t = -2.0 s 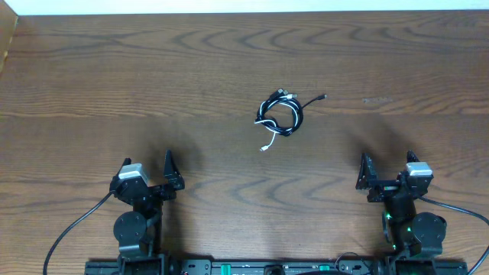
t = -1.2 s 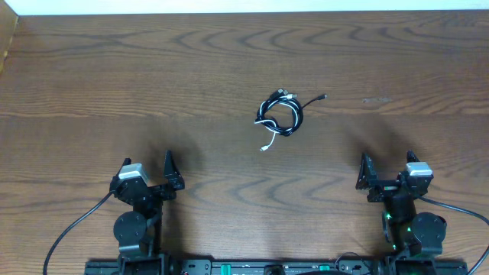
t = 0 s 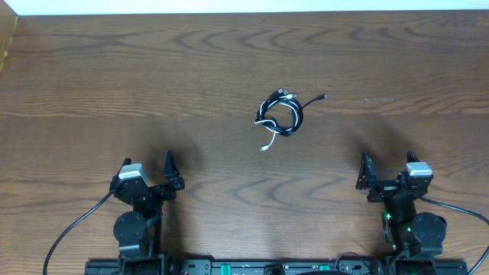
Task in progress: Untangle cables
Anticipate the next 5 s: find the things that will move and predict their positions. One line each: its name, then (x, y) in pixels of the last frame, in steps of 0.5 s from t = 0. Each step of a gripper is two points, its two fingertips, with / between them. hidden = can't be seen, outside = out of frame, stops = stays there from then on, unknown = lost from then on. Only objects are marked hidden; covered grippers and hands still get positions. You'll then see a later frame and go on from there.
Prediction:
black cable: (283, 113) (283, 113) (283, 113) (283, 113) (283, 113) (283, 113) (283, 113) (282, 114) (282, 115) (280, 115) (281, 86)
white cable: (277, 118) (277, 118) (277, 118) (277, 118) (277, 118) (277, 118) (277, 118) (277, 118) (277, 119) (276, 119) (280, 92)
robot's left gripper: (132, 160)/(169, 153) (129, 160)/(167, 153) (127, 160)/(167, 153) (123, 127)/(168, 124) (180, 89)/(221, 98) (239, 87)/(274, 103) (265, 111)/(278, 127) (272, 119)/(276, 126) (271, 123)/(274, 129) (270, 125)/(271, 126) (272, 86)/(273, 86)
robot's right gripper: (365, 153)/(406, 152) (365, 153)/(406, 152) (357, 155)/(397, 150) (365, 135)/(407, 131) (353, 109)/(392, 107) (359, 98)/(397, 97) (358, 103)/(396, 102) (358, 105)/(395, 104) (358, 107)/(395, 106) (358, 107)/(394, 106) (355, 94)/(384, 101)

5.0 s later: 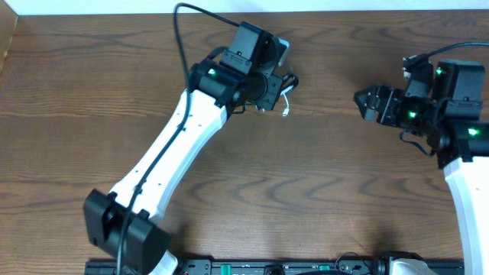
black cable: (281, 86) (274, 92) (274, 94) (271, 101) (258, 103) (248, 104) (251, 108) (253, 110) (252, 114) (255, 115) (264, 114)
white cable: (280, 92) (274, 99) (271, 101) (267, 105) (255, 104) (243, 105) (243, 109) (247, 109) (250, 110) (255, 112) (264, 115)
robot's left gripper: (272, 86)/(273, 86) (270, 90)/(272, 91) (270, 91)/(272, 91) (275, 82)/(276, 83) (262, 67)/(264, 67) (248, 84)/(250, 84) (254, 88)/(256, 87) (259, 87)/(260, 87) (253, 75)/(254, 74) (230, 50)/(231, 50) (226, 69)/(246, 70)
robot's right gripper: (355, 94)/(384, 101) (304, 86)/(327, 96) (283, 82)/(299, 96) (277, 101)/(283, 108) (273, 103)/(287, 111) (287, 91)/(298, 86) (285, 98)/(285, 78) (267, 115)/(264, 98) (263, 113)/(263, 112) (273, 116)/(273, 116) (274, 116)/(274, 115)

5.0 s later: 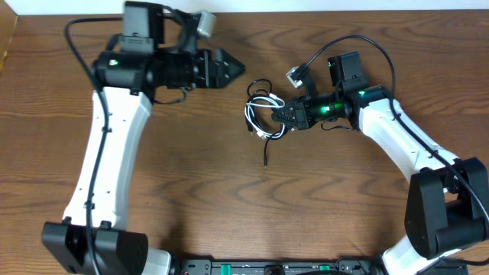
black cable: (264, 114) (264, 115) (254, 109) (252, 93) (242, 89) (251, 82) (250, 82) (255, 85) (263, 88) (271, 90) (271, 103)
white cable: (264, 115) (263, 116) (255, 110) (254, 95) (245, 93) (255, 86) (252, 88) (256, 89) (263, 90) (271, 91) (276, 109)
robot's left gripper: (226, 69)/(246, 70) (252, 87)/(270, 94) (254, 78)/(255, 78) (256, 71)/(257, 71) (256, 70)/(257, 70) (260, 57)/(261, 57) (261, 53)/(262, 53) (248, 45)/(249, 45) (263, 51)/(265, 51) (274, 46)/(275, 46) (259, 49)/(260, 49)
robot's right gripper: (274, 116)/(274, 115) (273, 116)/(273, 116) (274, 117)/(278, 116) (275, 111)/(283, 109) (273, 96)/(282, 96) (259, 94)/(276, 102) (256, 78)/(272, 87) (273, 77)/(283, 83) (254, 80)/(265, 86) (261, 85)/(273, 94) (279, 107)/(292, 112)

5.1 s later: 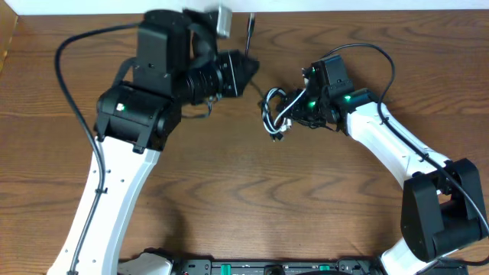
black cable: (270, 106) (254, 137) (243, 148) (244, 148) (244, 149) (245, 149) (249, 140) (252, 130) (254, 109) (258, 100) (261, 94)
white cable: (277, 114) (254, 138) (248, 147) (249, 148) (249, 148) (250, 148) (253, 138) (256, 128) (256, 108) (258, 99) (261, 93)
robot's left gripper: (255, 65)/(257, 65) (261, 92)/(262, 92) (236, 98)/(264, 102) (240, 136)/(263, 146) (242, 159)/(260, 169) (244, 165)/(261, 176) (255, 177)/(257, 179) (262, 136)/(263, 137) (256, 108)/(257, 108) (262, 86)/(263, 86) (264, 83)/(265, 82)
robot's right gripper: (278, 107)/(292, 112) (280, 124)/(294, 127) (295, 116)/(312, 121) (297, 115)/(316, 120) (297, 116)/(317, 120) (296, 117)/(316, 121) (294, 117)/(314, 122) (287, 115)/(304, 118) (279, 100)/(289, 98) (271, 91)/(283, 93) (263, 95)/(269, 97)

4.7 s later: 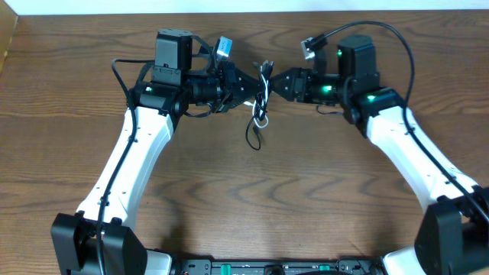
black cable: (261, 101) (261, 90) (279, 92) (292, 98) (302, 103) (301, 107) (301, 119) (326, 130) stops
white cable: (261, 100) (262, 88) (270, 85) (274, 84) (282, 88) (280, 96) (274, 111) (296, 124) stops
robot's left gripper: (264, 87)/(264, 86) (255, 75)/(256, 74) (225, 65)/(225, 64) (226, 66)/(226, 65) (224, 66)/(225, 65) (187, 71)/(187, 71) (155, 98)/(156, 97) (188, 98)/(193, 96) (286, 97)/(303, 105) (304, 110)/(320, 122) (297, 115)/(307, 125)
robot's right gripper: (267, 82)/(277, 85) (274, 105)/(274, 105) (343, 107)/(343, 107) (387, 132)/(387, 132) (413, 145)/(413, 145) (421, 146)/(421, 146) (432, 147)/(432, 147) (392, 122)/(413, 137) (388, 120)/(415, 139) stops

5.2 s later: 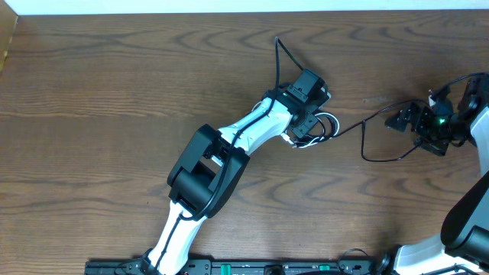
black cable: (326, 130) (327, 135) (280, 123) (286, 132) (287, 131) (287, 131) (287, 132) (292, 137) (292, 134) (293, 104) (289, 112)
white cable: (296, 124) (300, 140) (259, 119) (256, 128) (258, 130) (258, 130) (260, 131) (267, 138) (269, 134) (273, 103) (270, 115)
robot's left gripper: (298, 116)/(307, 125) (292, 129)/(293, 129) (271, 83)/(272, 83) (266, 74)/(267, 74) (243, 95)/(262, 95) (232, 110)/(247, 114) (237, 118)/(246, 120) (250, 133)/(255, 133) (260, 115)/(261, 115) (259, 85)/(261, 85) (263, 95)/(265, 95)
robot's right gripper: (387, 122)/(414, 141) (370, 116)/(390, 131) (349, 90)/(366, 98) (321, 90)/(342, 99) (334, 92)/(358, 104) (336, 93)/(360, 105) (338, 94)/(362, 105) (338, 96)/(363, 108) (334, 97)/(359, 106) (315, 87)/(333, 85) (281, 100)/(303, 91)

